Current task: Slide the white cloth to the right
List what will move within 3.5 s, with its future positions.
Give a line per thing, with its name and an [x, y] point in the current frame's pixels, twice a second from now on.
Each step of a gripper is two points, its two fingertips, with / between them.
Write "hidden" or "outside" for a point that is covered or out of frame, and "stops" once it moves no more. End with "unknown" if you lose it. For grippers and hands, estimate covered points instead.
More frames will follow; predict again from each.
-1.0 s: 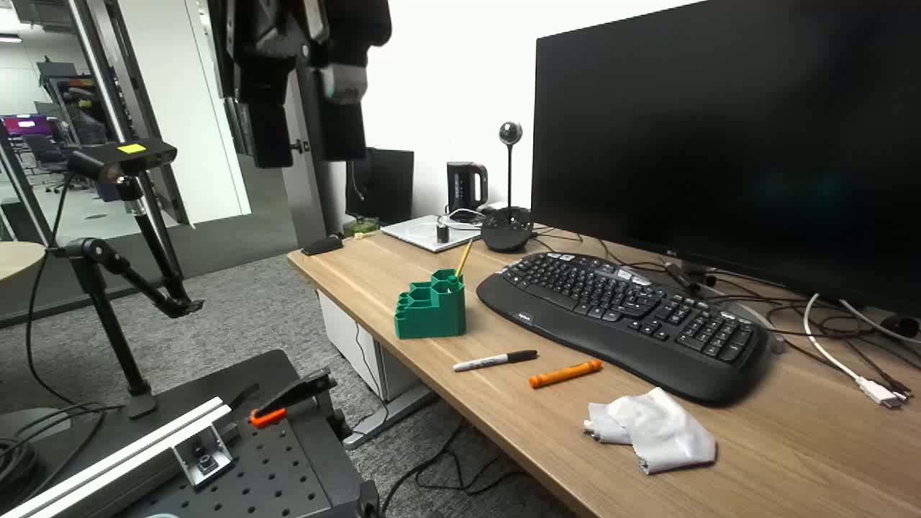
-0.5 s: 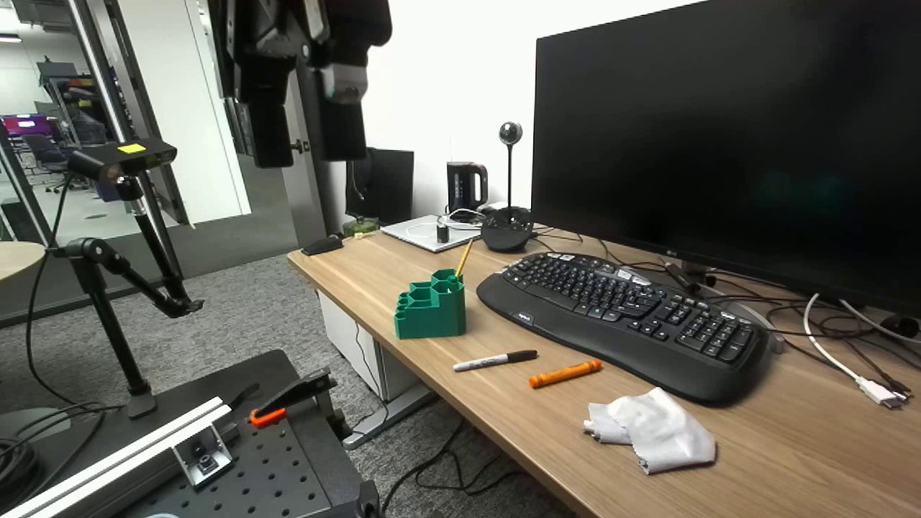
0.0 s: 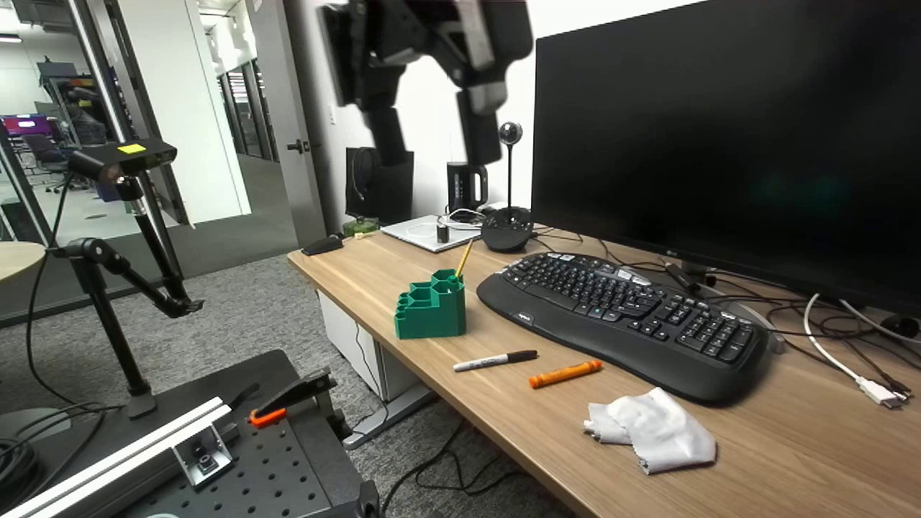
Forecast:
white cloth: [655, 429] [655, 429] [655, 429] [655, 429] [654, 430] [656, 444] [665, 476] [669, 498]
gripper: [489, 164]/[403, 167] [647, 288]/[558, 256] [696, 389]/[621, 348] [712, 428]/[644, 388] [696, 454]/[632, 413] [702, 486]/[633, 440] [722, 515]/[643, 467] outside/[645, 512]

